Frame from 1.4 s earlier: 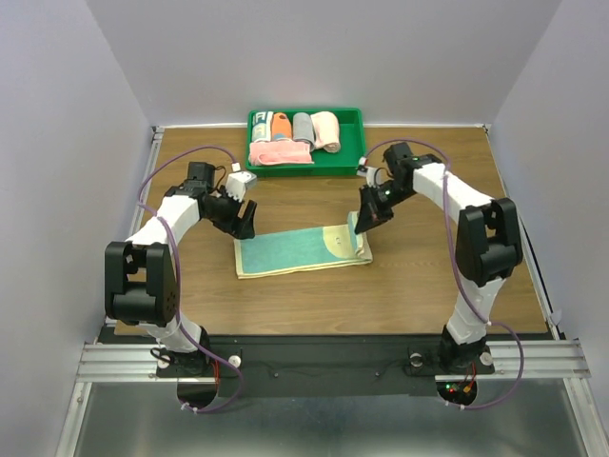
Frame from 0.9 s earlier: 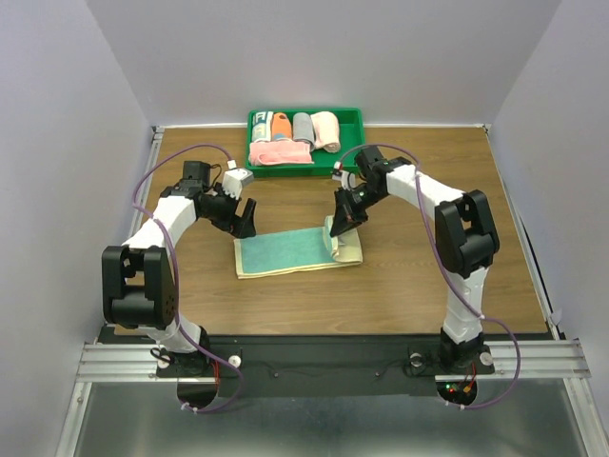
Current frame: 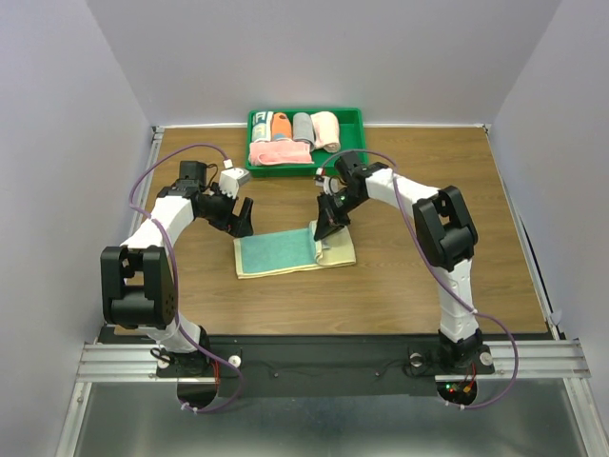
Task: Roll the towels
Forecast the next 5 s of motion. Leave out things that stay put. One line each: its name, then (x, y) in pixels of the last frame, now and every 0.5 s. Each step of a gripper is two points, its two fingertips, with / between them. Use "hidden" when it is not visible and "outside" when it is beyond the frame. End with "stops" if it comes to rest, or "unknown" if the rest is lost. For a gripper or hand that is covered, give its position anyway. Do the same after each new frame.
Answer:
teal and yellow towel: (295, 251) (295, 251) (295, 251) (295, 253) (307, 247) (315, 243) stops
robot's left gripper: (232, 220)/(252, 232) (232, 221)/(252, 233) (237, 227)/(254, 241) (250, 245)/(258, 252) (279, 213)/(285, 219) (300, 188)/(311, 202) (320, 216)/(328, 232) (329, 222)/(335, 232) (330, 224)/(335, 232) (336, 226)/(336, 226) (332, 221)/(337, 228)
robot's right gripper: (315, 240)/(315, 240) (311, 248)/(314, 248) (319, 219)/(322, 219) (335, 246)/(335, 246) (344, 274)/(348, 275) (355, 258)/(358, 258) (353, 260)/(358, 260) (351, 263)/(355, 263) (351, 268)/(353, 268) (353, 271)/(353, 271) (353, 274)/(354, 274)

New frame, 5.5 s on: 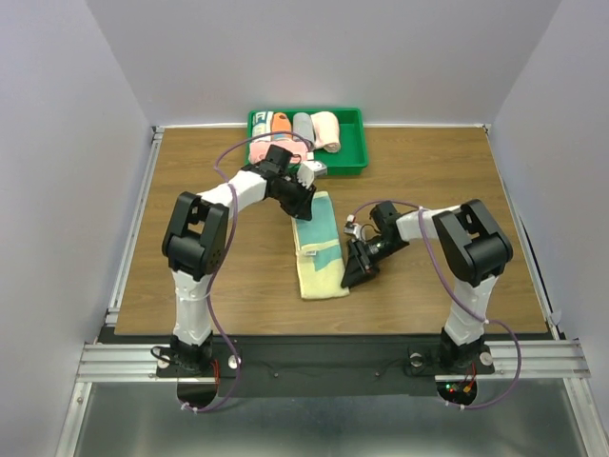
teal and yellow towel: (319, 246) (320, 242) (320, 242) (317, 244) (316, 246) (317, 246) (318, 245) (319, 244) (319, 243) (322, 238) (327, 236)
robot's left gripper: (310, 216)/(313, 219) (301, 192)/(313, 204) (266, 168)/(286, 199) (311, 277)/(310, 288) (317, 292)/(313, 307) (316, 297)/(316, 297) (320, 275)/(320, 275) (320, 276)/(320, 276) (318, 262)/(318, 262) (318, 250)/(318, 250) (317, 248)/(317, 248)
robot's right gripper: (342, 287)/(345, 288) (338, 271)/(349, 271) (328, 248)/(339, 244) (324, 269)/(328, 269) (324, 271)/(327, 271) (326, 276)/(328, 276) (329, 280)/(331, 280) (321, 248)/(325, 246) (319, 254)/(322, 254) (316, 250)/(326, 248) (325, 246)/(336, 245)

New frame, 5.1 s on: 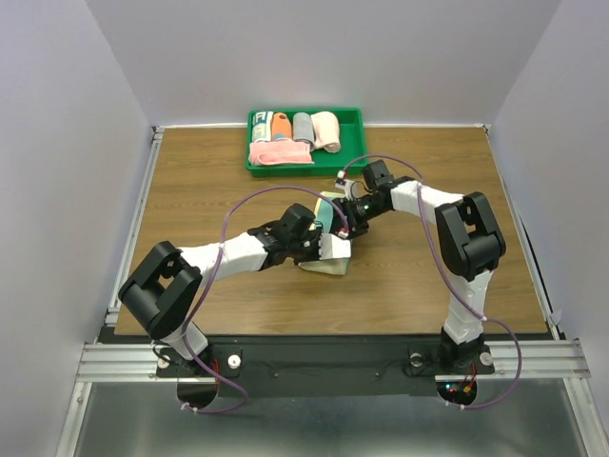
teal and yellow towel: (328, 236) (325, 242) stops
robot's left gripper: (317, 249)/(317, 249) (321, 253)/(321, 253) (324, 258)/(324, 258) (323, 258)/(323, 258) (321, 257)/(321, 257) (319, 253)/(320, 260) (312, 264)/(309, 281) (317, 264)/(313, 282) stops
robot's right gripper: (327, 242)/(338, 241) (328, 246)/(334, 246) (325, 254)/(334, 253) (328, 252)/(337, 249) (333, 257)/(341, 253) (338, 264)/(339, 264) (338, 263)/(339, 263) (336, 258)/(337, 258) (334, 251)/(336, 251) (328, 254)/(333, 251) (329, 246)/(335, 244)

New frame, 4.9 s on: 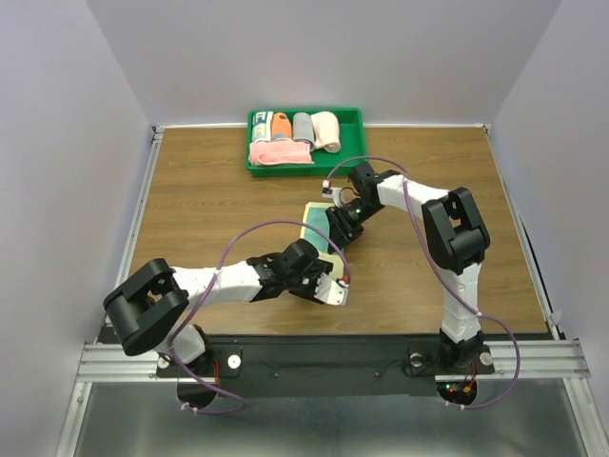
teal and yellow towel: (322, 245) (323, 243) (325, 244) (325, 247) (327, 250) (328, 251) (323, 250) (311, 248) (305, 250) stops
robot's left gripper: (318, 265)/(313, 284) (318, 271)/(317, 276) (320, 278)/(319, 282) (322, 278)/(322, 281) (328, 282)/(328, 284) (329, 283)/(329, 284) (326, 281)/(326, 281) (303, 273)/(306, 272) (260, 241)/(265, 245) (264, 238)/(269, 271) (297, 265)/(291, 296)
robot's right gripper: (329, 252)/(334, 250) (339, 227)/(342, 226) (331, 263)/(333, 263) (336, 251)/(346, 252) (379, 216)/(395, 201) (349, 282)/(354, 258) (331, 290)/(334, 273) (311, 278)/(311, 277) (311, 280)/(311, 279) (309, 279)/(309, 278) (306, 278)/(306, 278)

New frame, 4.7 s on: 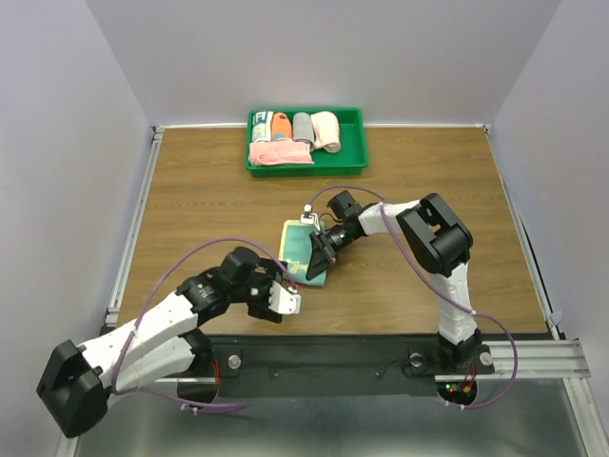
teal and yellow towel: (302, 253) (302, 253) (302, 254) (301, 253) (300, 252) (298, 251) (296, 254) (293, 256) (291, 260) (292, 269) (293, 271)
robot's left gripper: (280, 268)/(277, 300) (300, 267)/(294, 291) (300, 276)/(299, 279) (303, 270)/(302, 273) (303, 266)/(303, 267) (299, 269)/(299, 270) (296, 272)/(296, 272) (292, 269)/(292, 270) (266, 240)/(268, 250) (243, 237)/(250, 261) (284, 264)/(279, 297)
robot's right gripper: (307, 278)/(307, 278) (306, 278)/(306, 278) (307, 275)/(309, 276) (340, 210)/(350, 209) (351, 224)/(361, 210) (318, 269)/(321, 245) (309, 282)/(309, 259) (303, 274)/(303, 272) (302, 285)/(302, 280) (303, 287)/(303, 285) (302, 289)/(303, 289)

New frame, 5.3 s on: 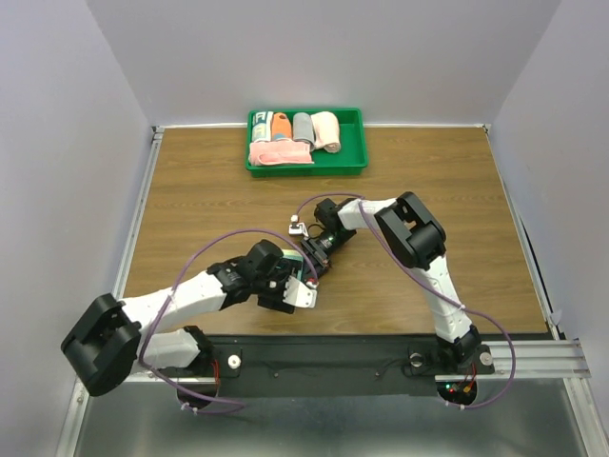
teal and yellow towel: (290, 271) (296, 271) (300, 268) (299, 265) (298, 267) (296, 267) (295, 273) (296, 278) (299, 277) (302, 274) (303, 271)
robot's left gripper: (288, 268)/(283, 295) (295, 276)/(293, 286) (295, 273)/(294, 280) (296, 272)/(296, 275) (296, 273)/(296, 275) (287, 260)/(287, 270) (248, 219)/(253, 242) (273, 254)/(271, 287) (287, 270)/(285, 285) (293, 270)/(292, 277) (294, 268)/(293, 273)
robot's right gripper: (304, 288)/(305, 288) (311, 276)/(315, 278) (346, 222)/(356, 214) (323, 265)/(328, 241) (310, 284)/(310, 257) (309, 276)/(309, 272) (308, 282)/(309, 277) (307, 284)/(308, 281) (309, 287)/(310, 285) (330, 249)/(338, 237) (343, 251)/(351, 232)

